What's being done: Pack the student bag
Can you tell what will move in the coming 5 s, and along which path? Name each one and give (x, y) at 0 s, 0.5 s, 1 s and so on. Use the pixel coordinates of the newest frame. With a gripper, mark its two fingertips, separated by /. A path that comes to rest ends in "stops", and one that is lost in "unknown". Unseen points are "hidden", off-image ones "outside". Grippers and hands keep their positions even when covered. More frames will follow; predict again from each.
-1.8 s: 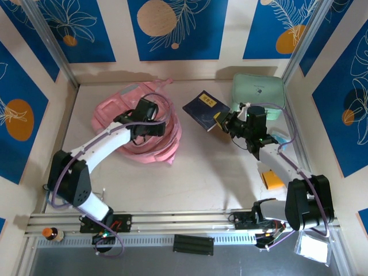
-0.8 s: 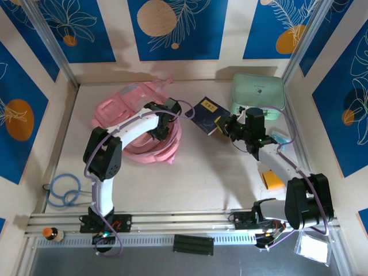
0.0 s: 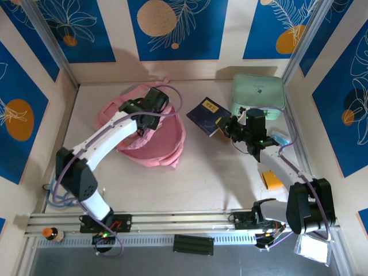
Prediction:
pink backpack: (144, 124) (152, 127) (159, 128) (161, 129) (161, 129) (161, 129) (162, 129) (162, 129) (162, 129) (162, 129) (160, 122)
dark blue book: (209, 117) (185, 128) (175, 121) (164, 119) hidden hidden hidden hidden hidden hidden hidden
robot's left gripper: (146, 117)/(146, 118) (154, 114)/(155, 114) (163, 114)/(163, 114) (167, 112)/(167, 112) (165, 110)/(165, 111) (168, 114)/(168, 114) (147, 130)/(162, 129) (122, 155)/(132, 147) (126, 153)/(132, 146) (130, 147)/(130, 147) (131, 143)/(131, 143)
robot's right gripper: (217, 122)/(218, 123) (197, 133)/(197, 134) (186, 124)/(186, 125) (172, 122)/(173, 123) (167, 121)/(173, 129) (193, 122)/(200, 132) (201, 122)/(212, 130) (198, 128)/(209, 135) (197, 129)/(209, 137) (192, 138)/(202, 144) (188, 127)/(195, 131)

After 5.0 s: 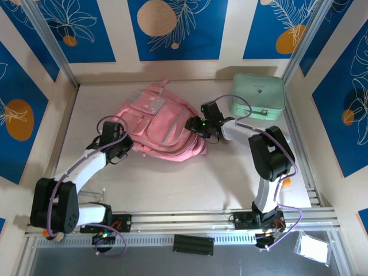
pink backpack: (160, 122) (159, 121) (163, 119) (165, 118) (165, 118) (165, 118) (165, 118) (165, 118) (163, 119) (154, 120) (149, 120)
robot's left gripper: (131, 143)/(131, 143) (133, 144)/(133, 144) (141, 140)/(141, 140) (142, 140)/(143, 140) (142, 140)/(143, 139) (142, 140)/(142, 140) (142, 140)/(142, 139) (142, 140)/(142, 140) (138, 140)/(139, 139) (123, 147)/(130, 138) (129, 157)/(135, 145)
robot's right gripper: (188, 127)/(195, 131) (194, 121)/(206, 126) (171, 148)/(179, 147) (157, 153)/(162, 151) (156, 147)/(161, 145) (160, 147)/(162, 146) (180, 149)/(183, 148) (179, 148)/(182, 147) (195, 147)/(195, 147) (174, 152)/(174, 152) (153, 154)/(153, 154)

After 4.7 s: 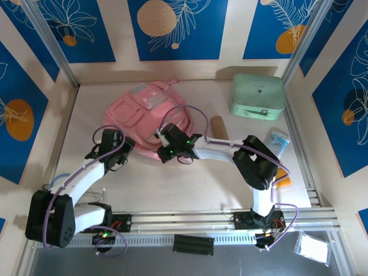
robot's left gripper: (126, 153)/(131, 143) (133, 155)/(137, 144) (138, 151)/(139, 149) (139, 150)/(139, 149) (139, 150)/(139, 150) (140, 148)/(140, 148) (128, 140)/(133, 134) (122, 151)/(128, 142) (127, 158)/(132, 150) (131, 157)/(133, 155) (134, 156)/(135, 155)
robot's right gripper: (161, 153)/(161, 153) (153, 155)/(153, 155) (158, 156)/(158, 156) (177, 150)/(178, 150) (177, 150)/(177, 150) (193, 139)/(193, 139) (182, 144)/(182, 144) (153, 158)/(154, 158) (151, 159)/(151, 159) (152, 159)/(152, 159) (170, 149)/(171, 148)

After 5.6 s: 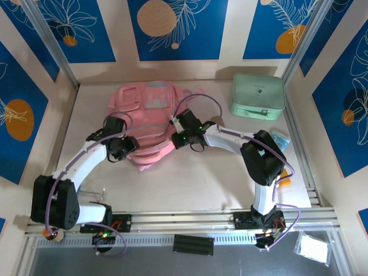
pink backpack: (145, 121) (145, 121) (146, 122) (146, 122) (146, 124) (146, 127) (147, 129) (147, 129) (148, 129) (150, 131) (152, 132)
robot's left gripper: (127, 153)/(136, 147) (147, 140)/(158, 142) (157, 144)/(164, 148) (162, 147)/(162, 147) (159, 147)/(160, 147) (156, 152)/(156, 152) (151, 145)/(160, 150) (146, 136)/(160, 145) (145, 132)/(162, 143) (156, 138)/(168, 151) (163, 142)/(166, 147)
robot's right gripper: (175, 140)/(176, 140) (174, 142)/(174, 142) (173, 143)/(173, 143) (176, 143)/(176, 143) (181, 132)/(182, 132) (183, 122)/(186, 121) (189, 120)/(199, 121) (174, 141)/(183, 146) (175, 145)/(178, 147) (187, 150)/(189, 151) (188, 149)/(190, 150)

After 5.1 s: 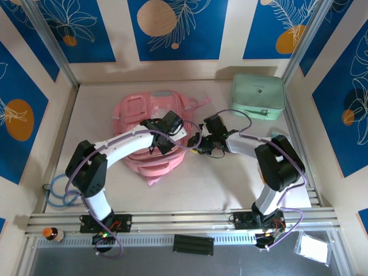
robot's right gripper: (188, 147)/(191, 149) (188, 121)/(195, 125) (178, 115)/(186, 120) (176, 122)/(183, 126) (180, 124)/(185, 127) (183, 127)/(185, 129) (183, 130)/(184, 131) (185, 136)/(186, 136) (184, 143)/(184, 143) (189, 141)/(192, 141) (184, 134)/(187, 133)

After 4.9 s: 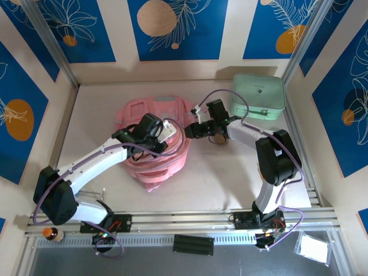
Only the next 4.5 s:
pink backpack: (154, 139) (154, 139) (153, 139) (153, 139) (151, 140) (148, 141) (147, 141) (147, 141) (149, 140) (154, 139)
robot's left gripper: (162, 142)/(162, 143) (162, 143)/(163, 143) (162, 143)/(163, 143) (161, 143)/(161, 144) (157, 147)/(158, 148) (156, 147)/(156, 148) (156, 146)/(156, 147) (155, 146)/(155, 147) (153, 148)/(154, 149) (152, 148)/(153, 149)
robot's right gripper: (184, 134)/(188, 133) (182, 134)/(185, 133) (183, 133)/(183, 133) (180, 134)/(183, 132) (176, 139)/(178, 136) (174, 135)/(174, 134) (177, 136)/(177, 135) (178, 133)/(182, 130) (170, 117)/(177, 119) (177, 121)/(177, 121)

